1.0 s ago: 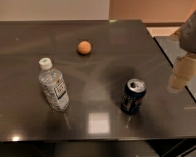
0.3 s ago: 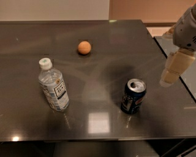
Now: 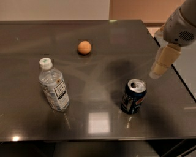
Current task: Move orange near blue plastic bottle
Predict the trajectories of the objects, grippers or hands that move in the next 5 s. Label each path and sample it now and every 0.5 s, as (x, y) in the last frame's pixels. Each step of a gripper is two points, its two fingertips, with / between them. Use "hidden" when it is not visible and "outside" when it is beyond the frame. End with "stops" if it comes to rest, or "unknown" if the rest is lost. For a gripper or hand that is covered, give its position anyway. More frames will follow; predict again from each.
robot gripper: (154, 76)/(156, 35) (139, 67)/(145, 33) (125, 62)/(133, 33) (112, 60)/(121, 34) (101, 60)/(111, 36) (93, 58)/(103, 37) (87, 57)/(97, 37) (84, 56)/(94, 37) (81, 56)/(91, 37) (82, 55)/(88, 40) (82, 54)/(85, 43)

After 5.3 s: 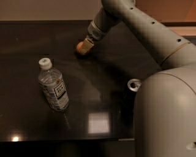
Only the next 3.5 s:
orange: (83, 48) (85, 53) (88, 61) (90, 71) (87, 79) (84, 84) (82, 85) (80, 86)
robot gripper: (82, 53)/(83, 45) (85, 58)/(86, 49) (89, 67)/(88, 56) (92, 77)/(89, 65) (90, 85)/(85, 72) (87, 91)/(82, 76) (85, 92)/(80, 77) (83, 93)/(78, 78)

